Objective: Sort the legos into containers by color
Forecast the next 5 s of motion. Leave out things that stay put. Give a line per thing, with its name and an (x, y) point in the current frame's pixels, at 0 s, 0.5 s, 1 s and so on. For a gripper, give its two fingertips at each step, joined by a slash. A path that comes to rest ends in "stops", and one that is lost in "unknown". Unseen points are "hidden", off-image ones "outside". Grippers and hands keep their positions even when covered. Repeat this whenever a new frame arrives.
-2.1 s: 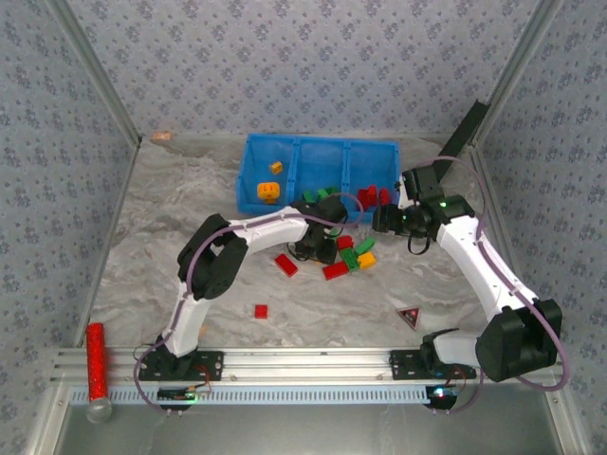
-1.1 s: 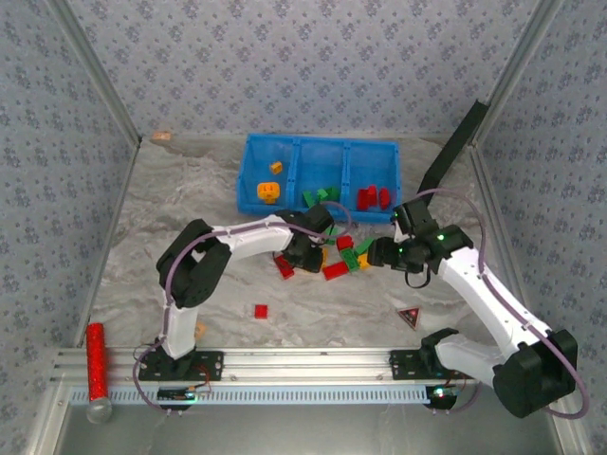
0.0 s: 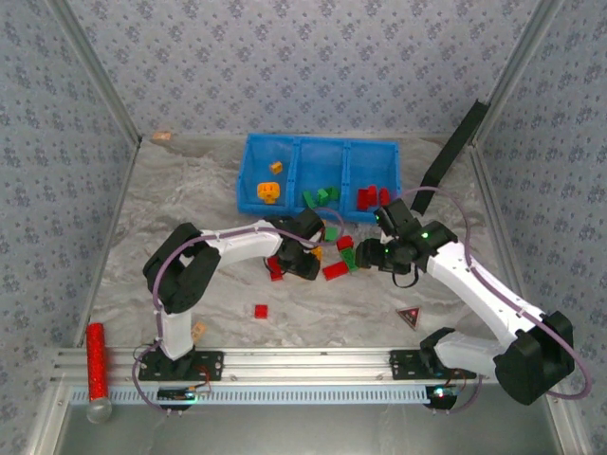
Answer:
long red brick: (335, 270) (335, 270) (335, 270) (336, 271) (340, 277) (345, 282) (355, 248) (366, 214) (375, 195) (379, 197) hidden
small yellow brick: (302, 271) hidden hidden hidden hidden (269, 197) hidden hidden hidden (274, 201) (274, 201)
robot's left gripper: (299, 271)/(311, 275) (297, 264)/(306, 266) (273, 218)/(282, 219) (258, 190)/(267, 191) (264, 187)/(273, 187) (265, 191)/(275, 191) (261, 185)/(278, 185) (259, 188)/(277, 189) (292, 247)/(311, 249) (304, 259)/(322, 262) (308, 260)/(325, 263)
robot's right gripper: (361, 260)/(383, 264) (347, 267)/(367, 279) (332, 262)/(349, 278) (328, 263)/(342, 277) (331, 270)/(341, 277) (341, 281)/(351, 283) (366, 219)/(377, 220) (370, 186)/(379, 186) (365, 185)/(377, 185) (363, 184)/(381, 184) (371, 195)/(391, 195)

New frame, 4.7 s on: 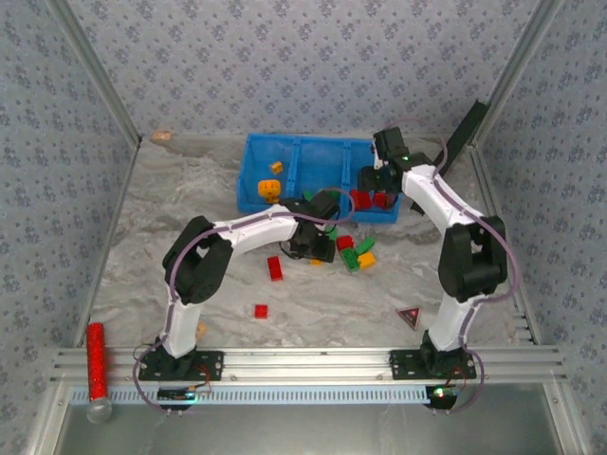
long red brick: (379, 198) hidden hidden hidden (365, 198) hidden hidden hidden (365, 198) stops
long green brick: (350, 259) (350, 259) (350, 259) (350, 259) (351, 256) (355, 251) (358, 245) (363, 227) (371, 189) (371, 193) (371, 196)
long yellow brick: (316, 254) (316, 254) (300, 229) (284, 204) (275, 189) (276, 190) (277, 191) (278, 191) hidden hidden hidden
robot's left gripper: (308, 256)/(326, 259) (309, 262)/(320, 264) (294, 255)/(303, 256) (265, 211)/(274, 211) (263, 182)/(273, 182) (268, 178)/(277, 178) (266, 184)/(279, 184) (259, 183)/(276, 183) (261, 192)/(280, 194) (273, 232)/(291, 236) (315, 246)/(332, 254)
robot's right gripper: (365, 184)/(384, 184) (370, 207)/(391, 207) (344, 235)/(365, 232) (337, 257)/(355, 252) (336, 257)/(354, 251) (343, 261)/(355, 258) (349, 258)/(357, 256) (356, 209)/(364, 208) (367, 184)/(376, 184) (366, 188)/(376, 188) (363, 184)/(377, 184)

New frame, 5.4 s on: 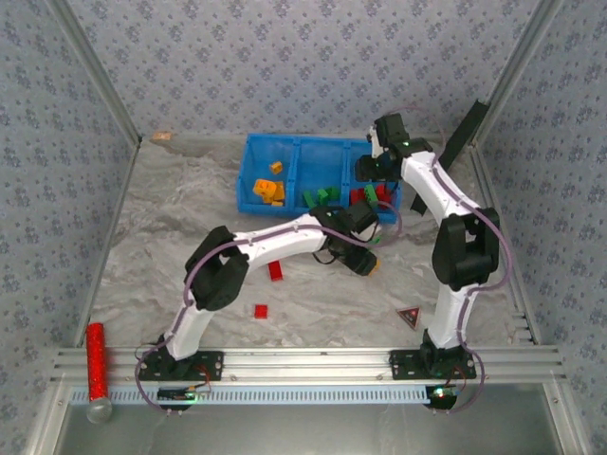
short yellow block: (370, 264) hidden hidden hidden hidden hidden hidden hidden (271, 175) stops
robot's left gripper: (349, 255)/(366, 267) (361, 258)/(378, 271) (365, 263)/(376, 271) (343, 269)/(352, 274) (276, 187)/(286, 189) (258, 176)/(267, 176) (263, 165)/(272, 165) (262, 166)/(275, 166) (261, 165)/(275, 166) (245, 140)/(264, 141) (247, 214)/(266, 217)
robot's right gripper: (362, 174)/(379, 174) (374, 181)/(393, 181) (384, 181)/(403, 182) (395, 186)/(416, 190) (340, 243)/(361, 245) (258, 269)/(284, 262) (254, 294)/(280, 285) (250, 308)/(274, 301) (257, 312)/(269, 309) (303, 306)/(311, 304) (363, 214)/(371, 213)

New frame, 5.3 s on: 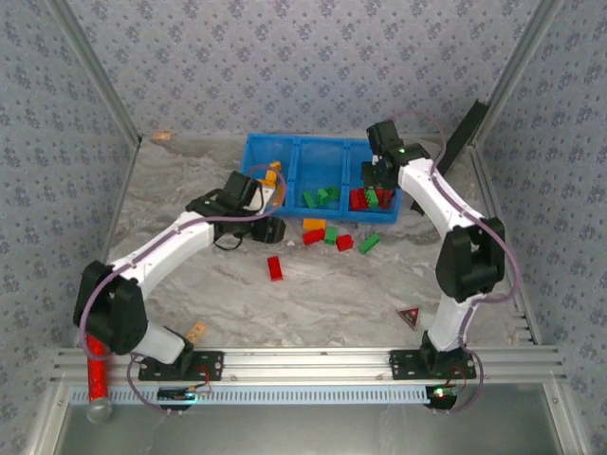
long red brick: (313, 236) (313, 236) (313, 236) (313, 236) (311, 238) (289, 249) (284, 253) stops
long yellow brick: (314, 225) (314, 225) hidden hidden hidden hidden hidden (286, 241) stops
robot's left gripper: (261, 228)/(281, 232) (287, 226)/(308, 230) (298, 221)/(319, 225) (305, 223)/(326, 228) (301, 226)/(322, 229) (287, 239)/(307, 242) (276, 248)/(297, 252) (278, 233)/(301, 236) (274, 228)/(297, 231) (263, 222)/(288, 223) (208, 184)/(236, 181)
robot's right gripper: (372, 181)/(380, 181) (370, 182)/(379, 183) (369, 181)/(383, 182) (367, 184)/(381, 185) (367, 182)/(382, 183) (368, 182)/(383, 183) (368, 185)/(382, 185) (363, 192)/(377, 191) (365, 196)/(376, 194) (370, 202)/(378, 201) (361, 174)/(369, 173)

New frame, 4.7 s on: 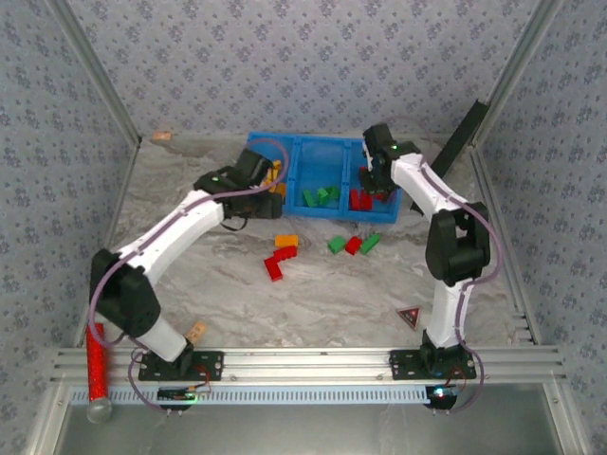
robot's left gripper: (248, 207)/(274, 208) (198, 179)/(225, 175) (209, 192)/(234, 188) (243, 222)/(268, 222) (269, 239)/(295, 242) (274, 241)/(300, 244) (275, 245)/(296, 247) (272, 234)/(291, 237) (265, 190)/(285, 192) (258, 178)/(278, 181) (262, 179)/(281, 181)
robot's right gripper: (372, 189)/(380, 188) (333, 180)/(340, 178) (308, 190)/(315, 187) (309, 195)/(320, 189) (308, 179)/(327, 169) (338, 186)/(359, 177) (354, 195)/(376, 190) (354, 226)/(374, 225) (343, 224)/(355, 227) (343, 227)/(354, 230) (348, 228)/(359, 232)

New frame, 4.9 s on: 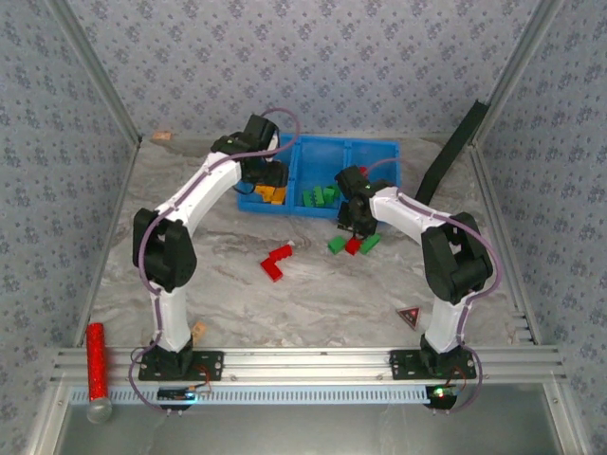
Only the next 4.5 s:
short red block: (353, 246) (352, 247) (353, 260) (354, 277) (354, 277) (354, 277) hidden hidden hidden hidden
long green brick: (369, 243) (369, 244) (371, 248) (376, 254) (380, 254) hidden hidden (380, 254) stops
robot's left gripper: (260, 178)/(280, 180) (268, 177)/(286, 179) (269, 174)/(288, 176) (269, 170)/(290, 172) (268, 170)/(291, 172) (267, 170)/(290, 172) (252, 162)/(278, 165) (283, 223)/(305, 235) (312, 235)/(331, 252) (323, 239)/(339, 258)
robot's right gripper: (347, 226)/(358, 230) (349, 235)/(362, 240) (350, 244)/(367, 250) (348, 261)/(368, 266) (343, 264)/(365, 266) (345, 281)/(369, 280) (346, 283)/(359, 281) (363, 254)/(377, 254) (365, 191)/(378, 193) (363, 188)/(376, 189)

